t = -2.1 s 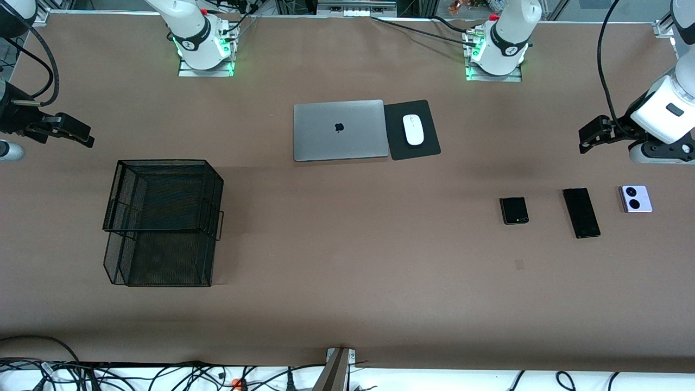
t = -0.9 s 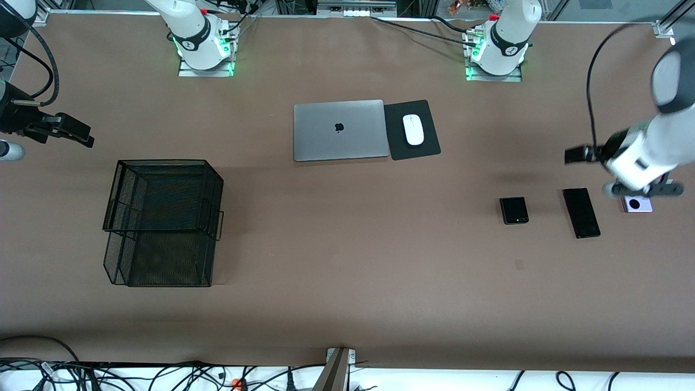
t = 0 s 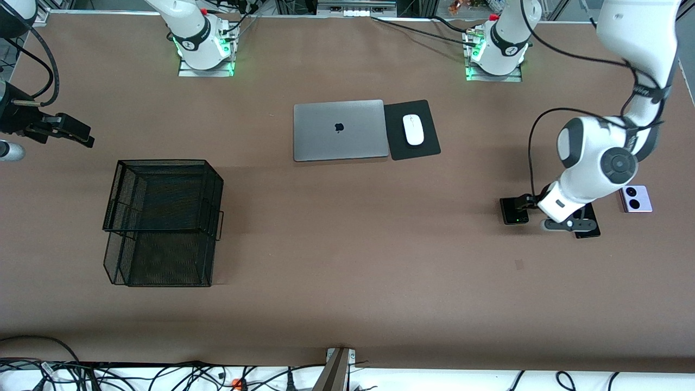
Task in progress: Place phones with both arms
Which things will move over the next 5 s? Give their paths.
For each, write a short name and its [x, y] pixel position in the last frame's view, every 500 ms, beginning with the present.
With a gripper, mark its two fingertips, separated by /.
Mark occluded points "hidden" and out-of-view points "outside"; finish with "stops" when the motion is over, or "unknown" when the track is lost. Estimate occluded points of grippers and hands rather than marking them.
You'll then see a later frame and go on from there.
small black folded phone: [514, 211] [514, 211] [514, 211] [514, 211] [514, 211] hidden hidden hidden hidden hidden [351, 201]
robot's left gripper: [518, 209]/[548, 209] [505, 209]/[532, 210] [502, 208]/[530, 209] [498, 206]/[525, 206] [498, 206]/[520, 206] [504, 206]/[528, 208] [460, 204]/[486, 210] [400, 216]/[425, 219] [340, 195]/[363, 197] [336, 197]/[363, 198] [362, 213]/[392, 212]

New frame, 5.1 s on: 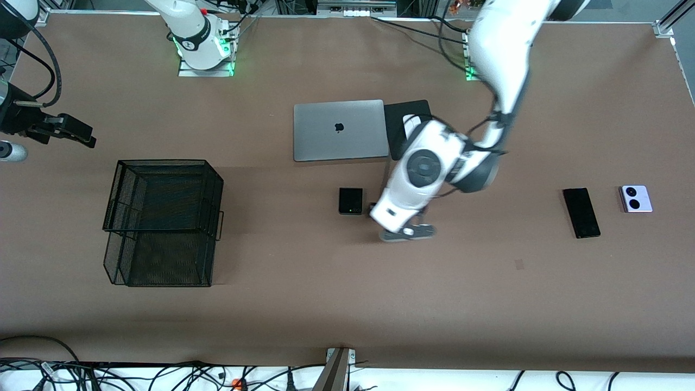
small black folded phone: [351, 201] [351, 201] [351, 201] [351, 201] [351, 201] [351, 201] [351, 201] [351, 201] [327, 193] [293, 183] [193, 176]
robot's left gripper: [374, 216]/[405, 214] [451, 226]/[484, 218] [525, 224]/[557, 217] [554, 218]/[586, 213] [579, 220]/[611, 220] [575, 223]/[606, 224] [569, 221]/[598, 221] [570, 220]/[598, 220] [568, 217]/[595, 216] [568, 215]/[590, 215] [563, 211]/[586, 212]
robot's right gripper: [49, 141]/[92, 145] [96, 161]/[137, 162] [225, 157]/[262, 162] [324, 155]/[358, 160] [335, 181]/[365, 185] [336, 194]/[364, 196] [337, 199]/[364, 201] [340, 200]/[362, 202] [334, 197]/[359, 200] [285, 182]/[315, 185] [187, 176]/[218, 176]

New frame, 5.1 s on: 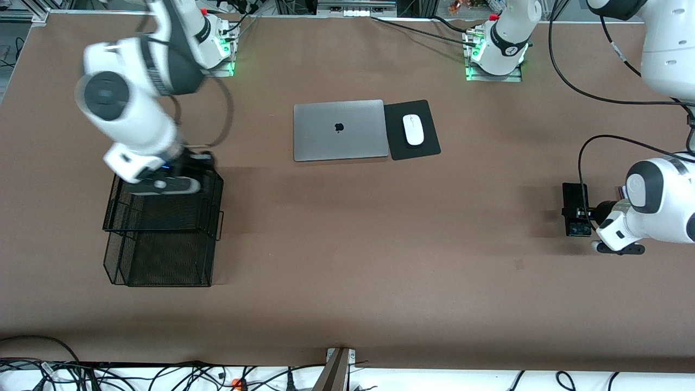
small black folded phone: [177, 175] [141, 179] [139, 193] stops
long black smartphone: [576, 210] [524, 209] [437, 204] [377, 198] [363, 197] stops
robot's left gripper: [563, 211]/[586, 212] [514, 209]/[538, 216] [423, 209]/[447, 213] [360, 199]/[383, 200] [348, 198]/[374, 200] [383, 212]/[413, 210] [477, 221]/[510, 221] [546, 220]/[581, 222] [595, 207]/[628, 206] [617, 208]/[647, 210] [627, 202]/[656, 204]
robot's right gripper: [174, 174]/[205, 174] [122, 176]/[149, 172] [128, 193]/[155, 191] [119, 197]/[151, 195] [107, 189]/[141, 186] [106, 179]/[142, 180] [162, 193]/[198, 195] [290, 192]/[323, 196] [356, 185]/[386, 188] [348, 195]/[376, 197] [346, 198]/[374, 199]

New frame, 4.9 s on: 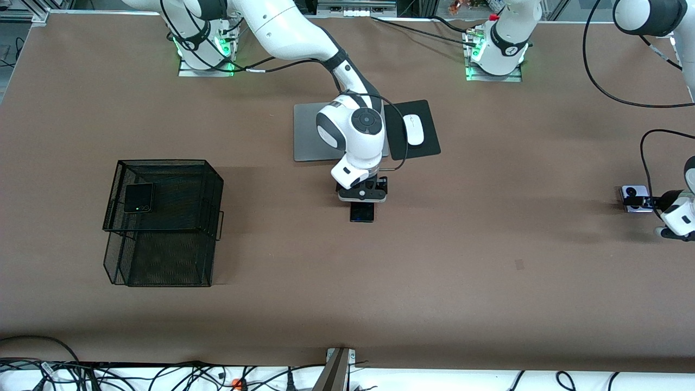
long black smartphone: [363, 198] [363, 198] [363, 197] [361, 195] [324, 188] [238, 187] [169, 185] [179, 191] stops
lavender folded phone: [635, 199] [635, 199] [635, 199] [635, 199] [635, 199] [632, 201] [617, 210] [539, 217] [460, 209] hidden hidden
robot's left gripper: [625, 202]/[655, 205] [625, 198]/[654, 200] [624, 195]/[652, 197] [623, 198]/[651, 198] [622, 198]/[646, 198] [617, 197]/[641, 197] [604, 208]/[632, 210] [529, 216]/[554, 220] [427, 205]/[453, 205] [352, 186]/[376, 188] [346, 189]/[370, 190]
robot's right gripper: [346, 198]/[374, 199] [348, 196]/[375, 198] [352, 198]/[374, 199] [352, 193]/[375, 195] [314, 182]/[343, 184] [212, 183]/[243, 182] [151, 186]/[179, 182] [165, 191]/[191, 189] [163, 192]/[195, 191] [151, 181]/[185, 178] [121, 165]/[159, 163]

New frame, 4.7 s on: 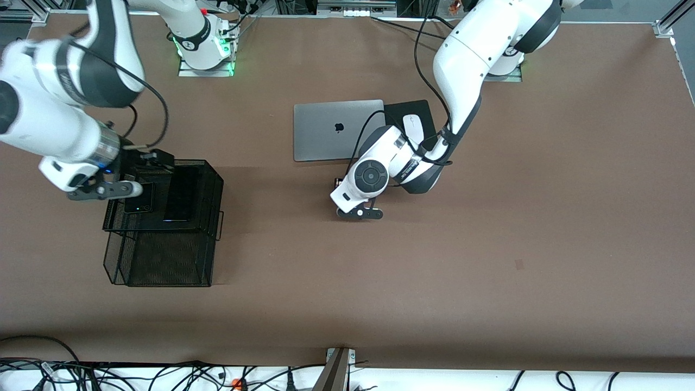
lavender folded phone: hidden hidden hidden [359, 193] [359, 193] [359, 193] [359, 193] [359, 193] [359, 194] [350, 189] [285, 197]
robot's left gripper: [344, 185]/[367, 187] [344, 189]/[372, 191] [383, 192]/[414, 192] [506, 185]/[545, 188] [583, 172]/[627, 174] [580, 146]/[623, 148] [580, 147]/[623, 149] [576, 149]/[620, 151] [581, 157]/[625, 159] stops
robot's right gripper: [135, 173]/[171, 170] [124, 165]/[162, 166] [153, 175]/[191, 178] [244, 181]/[278, 187] [335, 180]/[365, 190] [346, 182]/[374, 191] [342, 191]/[369, 200] [345, 192]/[371, 201] [347, 193]/[370, 199] [341, 191]/[365, 198] [273, 185]/[305, 191]

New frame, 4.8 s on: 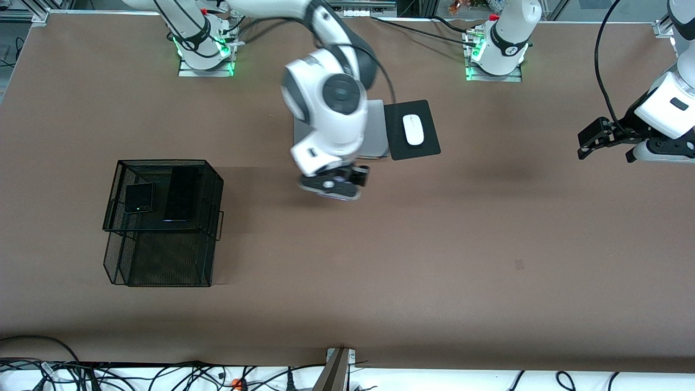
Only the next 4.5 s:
lavender folded phone: [339, 184] [219, 215] [143, 244] [153, 260] [165, 262] stops
robot's right gripper: [323, 181]/[351, 189] [193, 208]/[226, 211] [119, 249]/[152, 247] [140, 263]/[168, 261] [146, 264]/[178, 263] [112, 246]/[147, 244] [81, 211]/[121, 208] [66, 165]/[108, 163] [44, 149]/[87, 148] [39, 140]/[84, 140]

